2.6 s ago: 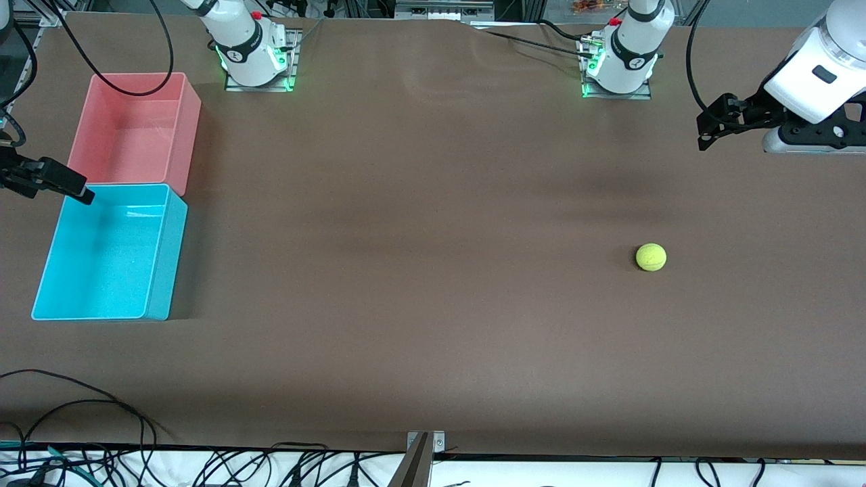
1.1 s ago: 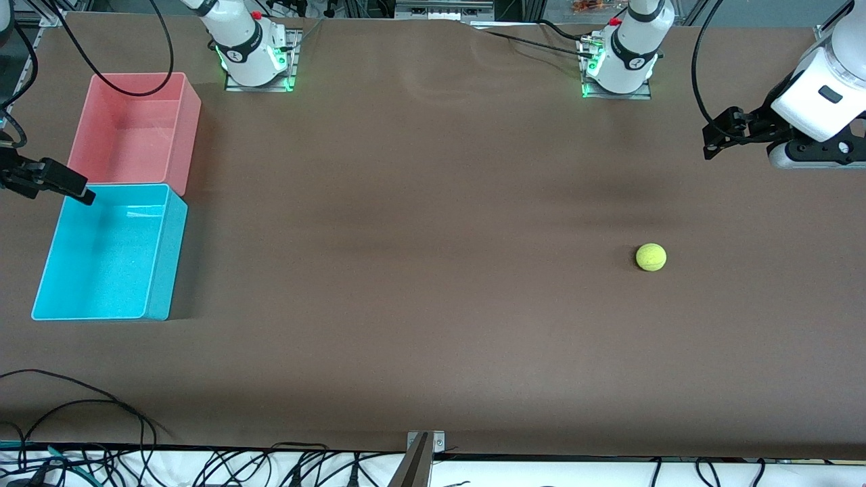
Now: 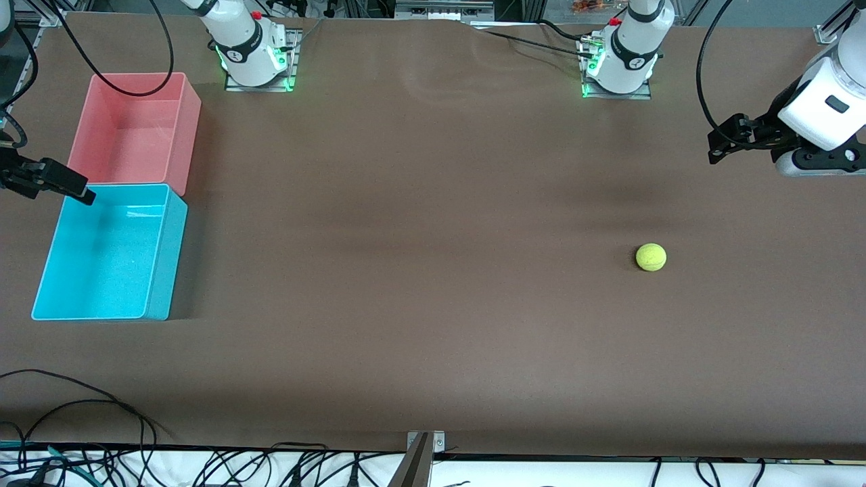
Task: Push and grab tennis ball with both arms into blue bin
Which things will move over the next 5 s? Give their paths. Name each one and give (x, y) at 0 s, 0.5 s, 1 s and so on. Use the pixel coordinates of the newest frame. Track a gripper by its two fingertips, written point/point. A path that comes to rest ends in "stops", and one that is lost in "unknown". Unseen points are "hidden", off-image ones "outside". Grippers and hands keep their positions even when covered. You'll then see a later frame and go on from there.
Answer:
robot's left gripper: (713, 157)/(771, 155) (710, 163)/(766, 161) (693, 195)/(742, 191) (693, 196)/(740, 192) (678, 213)/(722, 209) (665, 214)/(705, 211) (656, 220)/(689, 224) (662, 227)/(681, 236) (677, 234)/(678, 234) (678, 241)/(678, 242) (682, 250)/(682, 251)

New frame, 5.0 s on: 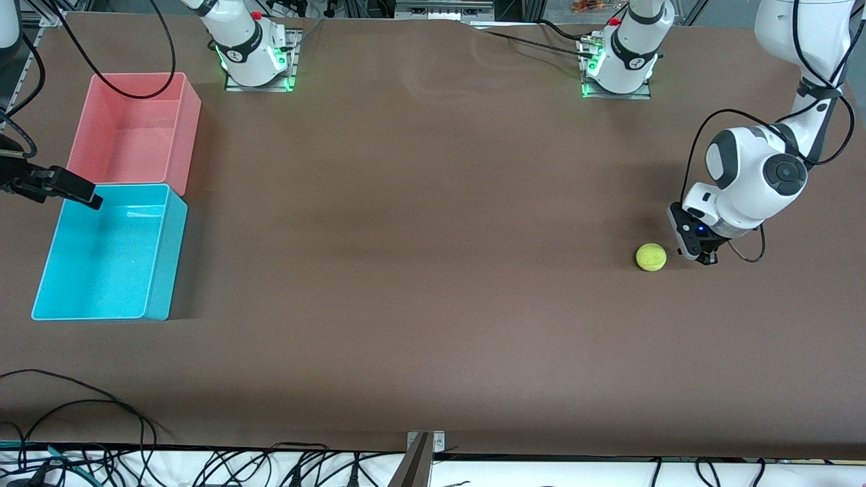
yellow tennis ball: (651, 257) (651, 257) (651, 257) (651, 257) (617, 256) (560, 254) (474, 247) (399, 238) (339, 227) (289, 218) (254, 209)
robot's left gripper: (682, 250)/(682, 250) (675, 252)/(675, 252) (675, 258)/(675, 258) (673, 259)/(673, 259) (657, 261)/(657, 262) (595, 263)/(595, 263) (619, 255)/(622, 259) (634, 225)/(652, 253) (655, 211)/(684, 245) (682, 165)/(727, 196) (712, 119)/(770, 138)
robot's right gripper: (47, 198)/(97, 204) (55, 201)/(104, 207) (56, 202)/(105, 207) (55, 202)/(104, 207) (55, 201)/(104, 207) (57, 202)/(107, 207) (60, 204)/(110, 210) (65, 208)/(114, 213) (88, 219)/(133, 224) (121, 221)/(162, 227) (145, 222)/(177, 243)

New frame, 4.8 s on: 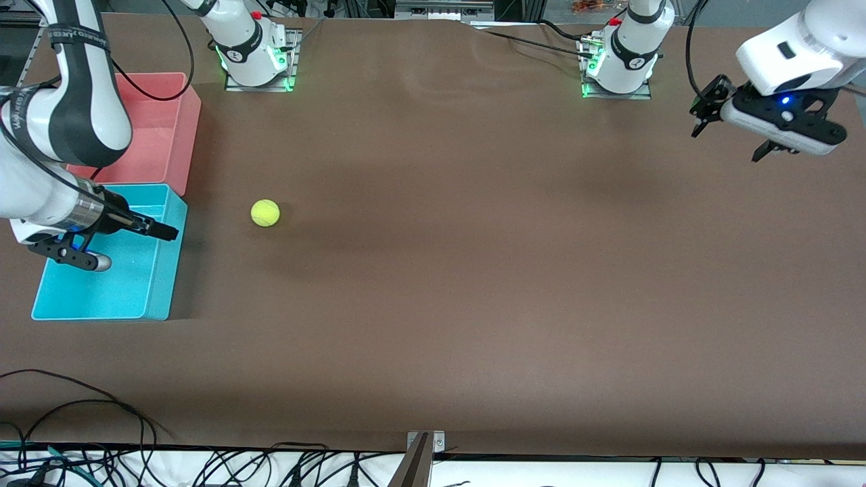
yellow tennis ball: (265, 212) (239, 208) (224, 206) (225, 205) (228, 204) (229, 204) (229, 204) (229, 204) (230, 204) (223, 203) (194, 205)
robot's left gripper: (697, 134)/(752, 156) (718, 110)/(777, 124) (693, 95)/(752, 111) (691, 94)/(751, 110) (691, 92)/(751, 109) (700, 90)/(762, 106) (742, 100)/(802, 112) (745, 103)/(805, 114) stops
robot's right gripper: (136, 221)/(173, 234) (149, 218)/(168, 251) (156, 218)/(149, 255) (165, 218)/(149, 255) (188, 209)/(175, 245) (209, 198)/(197, 232) (223, 188)/(212, 220) (231, 186)/(221, 218) (237, 190)/(229, 216) (239, 195)/(233, 217) (216, 197)/(209, 220)

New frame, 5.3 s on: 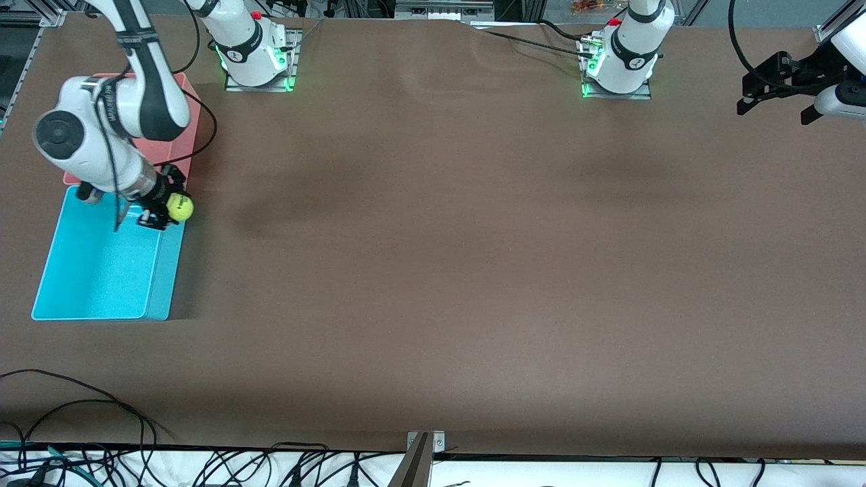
yellow tennis ball: (179, 207) (128, 202) (113, 205) (109, 211) (106, 214) (109, 218) (115, 221) stops
robot's left gripper: (741, 108)/(800, 116) (740, 108)/(798, 117) (740, 108)/(798, 117) (739, 108)/(798, 117) (739, 108)/(798, 117) (738, 108)/(797, 117) (735, 107)/(794, 116) (723, 105)/(781, 115) stops
robot's right gripper: (186, 198)/(177, 222) (137, 191)/(125, 216) (120, 197)/(109, 220) (117, 203)/(107, 226) (114, 206)/(105, 228) (114, 206)/(103, 235) (110, 210)/(98, 243) (76, 209)/(65, 246) (55, 213)/(49, 253) (47, 214)/(54, 256) (41, 202)/(69, 237)

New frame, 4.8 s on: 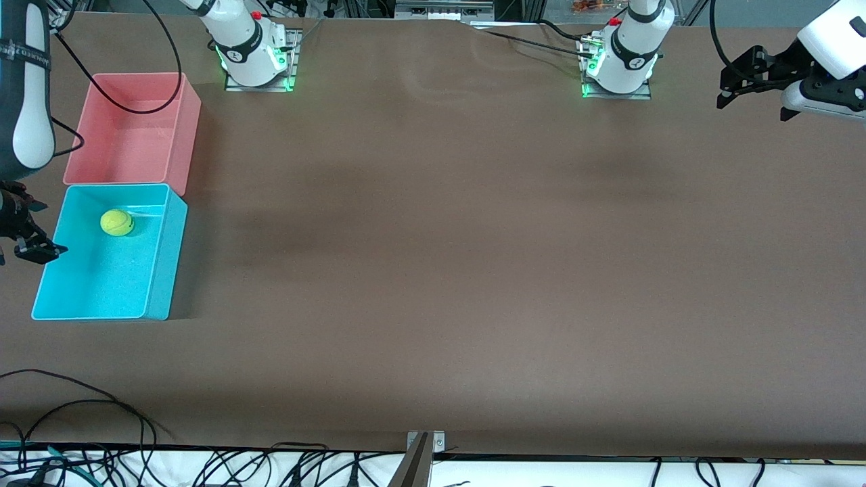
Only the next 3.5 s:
robot's right gripper: (44, 210)/(63, 249) (29, 198)/(64, 229) (44, 208)/(83, 235) (48, 208)/(89, 231) (48, 200)/(93, 208) (50, 197)/(96, 203) (39, 192)/(88, 200) (45, 192)/(94, 199)

